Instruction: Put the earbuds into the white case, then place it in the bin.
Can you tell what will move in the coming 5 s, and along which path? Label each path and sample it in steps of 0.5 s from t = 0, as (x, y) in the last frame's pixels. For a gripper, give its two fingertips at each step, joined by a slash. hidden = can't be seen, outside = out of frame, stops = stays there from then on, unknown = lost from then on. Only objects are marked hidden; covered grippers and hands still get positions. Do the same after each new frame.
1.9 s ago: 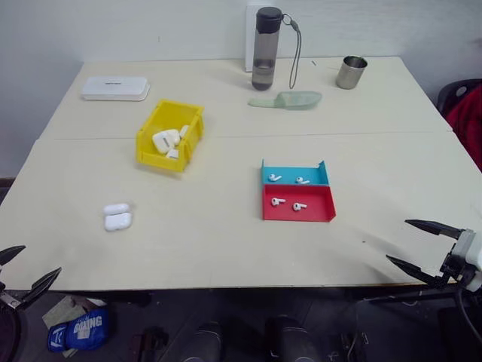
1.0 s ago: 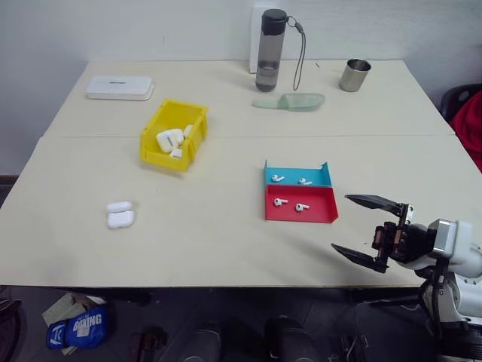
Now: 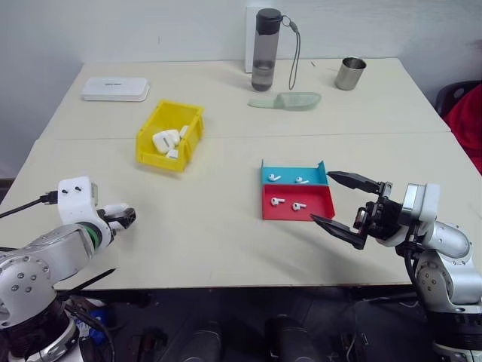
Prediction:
white earbud case: (117, 217) (117, 217) (122, 215) (110, 215) (182, 192) (199, 207) (216, 221) (231, 234) (233, 240) (232, 242) (230, 230)
white earbud: (299, 207) (299, 207) (302, 207) (300, 207) (305, 208) (304, 208) (303, 207) (303, 207) (303, 207) (303, 207) (297, 190)
left gripper: (98, 213)/(133, 213) (102, 222)/(135, 222) (105, 220)/(139, 219) (92, 221)/(125, 219) (178, 186)/(195, 212) (196, 198)/(212, 227) (214, 211)/(229, 243) (229, 221)/(244, 256) (231, 227)/(247, 261) (229, 229)/(245, 264) (227, 219)/(244, 253)
right gripper: (327, 173)/(310, 215) (332, 178)/(315, 219) (336, 183)/(317, 223) (338, 187)/(320, 227) (376, 192)/(352, 231) (350, 194)/(334, 226) (324, 197)/(315, 221) (302, 198)/(300, 215) (302, 198)/(300, 213) (301, 200)/(299, 213) (293, 183)/(292, 196)

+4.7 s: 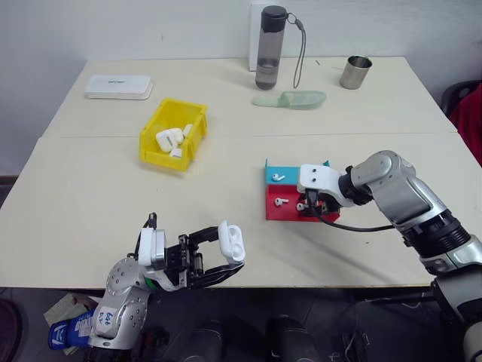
white earbud case: (231, 243) (229, 222) (226, 201) (230, 187) (236, 179) (244, 178) (250, 179) (246, 174) (242, 167) (243, 167) (238, 160)
white earbud: (303, 207) (292, 179) (282, 151) (262, 141) (250, 149) (254, 159) (259, 165) (254, 157) (245, 142) (248, 145) (251, 147)
left gripper: (229, 230)/(245, 265) (226, 211)/(243, 246) (224, 192)/(242, 226) (227, 180)/(247, 213) (233, 173)/(253, 206) (240, 172)/(258, 204) (244, 173)/(261, 206) (240, 168)/(259, 201) (236, 163)/(259, 195) (238, 163)/(260, 195) (232, 156)/(256, 188)
right gripper: (300, 201)/(299, 213) (289, 171)/(287, 185) (278, 141)/(275, 157) (256, 130)/(253, 147) (244, 138)/(242, 154) (249, 149)/(246, 165) (254, 155)/(252, 172) (248, 146)/(246, 164) (239, 131)/(237, 149) (241, 132)/(241, 157) (255, 121)/(257, 176)

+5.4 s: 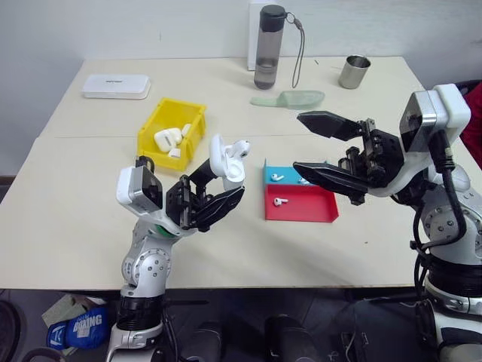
white earbud case: (227, 162) (234, 163) (235, 168) (227, 186) (227, 202) (214, 193) stops
white earbud: (239, 149) (247, 151) (241, 158) (234, 177) (235, 193) (220, 184) stops
left gripper: (221, 158)/(245, 188) (228, 159)/(251, 190) (229, 163)/(251, 195) (222, 180)/(242, 214) (221, 195)/(242, 229) (209, 189)/(229, 218) stops
right gripper: (297, 116)/(293, 164) (266, 141)/(264, 154) (271, 151)/(268, 159) (335, 181)/(327, 203) (365, 161)/(349, 193) (310, 155)/(305, 177) (299, 164)/(297, 179) (299, 166)/(298, 180) (300, 169)/(298, 182) (298, 172)/(297, 183) (295, 176)/(294, 183)

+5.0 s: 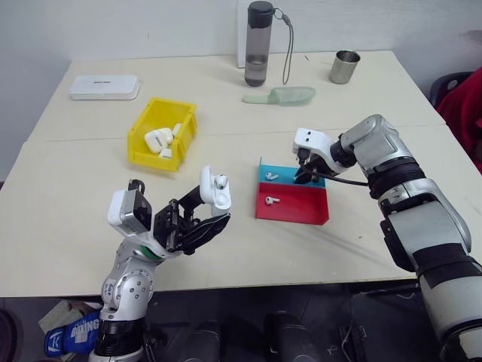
white earbud case: (215, 190) (215, 185) (217, 171) (221, 160) (224, 160) (227, 162) (227, 163) (223, 161) (222, 161) (252, 202) (260, 208)
white earbud: (221, 182) (221, 176) (223, 162) (227, 152) (229, 152) (231, 153) (232, 154) (227, 152) (226, 151) (257, 197) hidden
white earbud: (297, 179) (296, 157) (286, 123) (255, 134) (238, 152) (233, 158) (233, 159) (232, 162) (229, 165) (258, 209) hidden
left gripper: (210, 186)/(230, 215) (210, 181)/(230, 210) (211, 169)/(232, 196) (214, 159)/(236, 185) (218, 158)/(240, 185) (221, 159)/(243, 186) (221, 159)/(243, 186) (218, 157)/(240, 183) (216, 158)/(240, 183) (249, 189)/(258, 222) (255, 193)/(264, 225)
right gripper: (295, 176)/(294, 183) (293, 153)/(293, 160) (282, 116)/(281, 126) (252, 123)/(251, 134) (235, 142)/(234, 154) (230, 148)/(230, 161) (230, 150)/(230, 162) (229, 151)/(228, 170) (276, 155)/(280, 184) (282, 167)/(280, 174) (247, 194)/(246, 200)

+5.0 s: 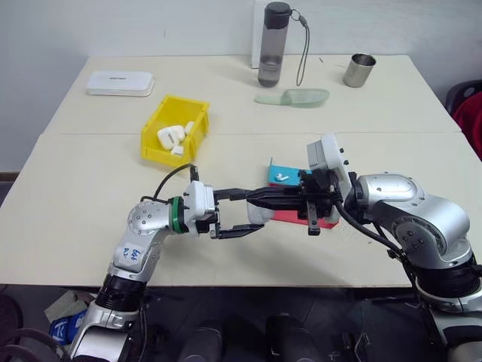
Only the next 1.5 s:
white earbud case: (260, 208) (251, 195) (206, 156) (160, 118)
left gripper: (255, 193)/(264, 225) (246, 181)/(256, 213) (198, 150)/(216, 170) (148, 118)/(172, 125)
right gripper: (247, 194)/(246, 200) (283, 194)/(282, 199) (322, 180)/(310, 197) (355, 163)/(323, 198)

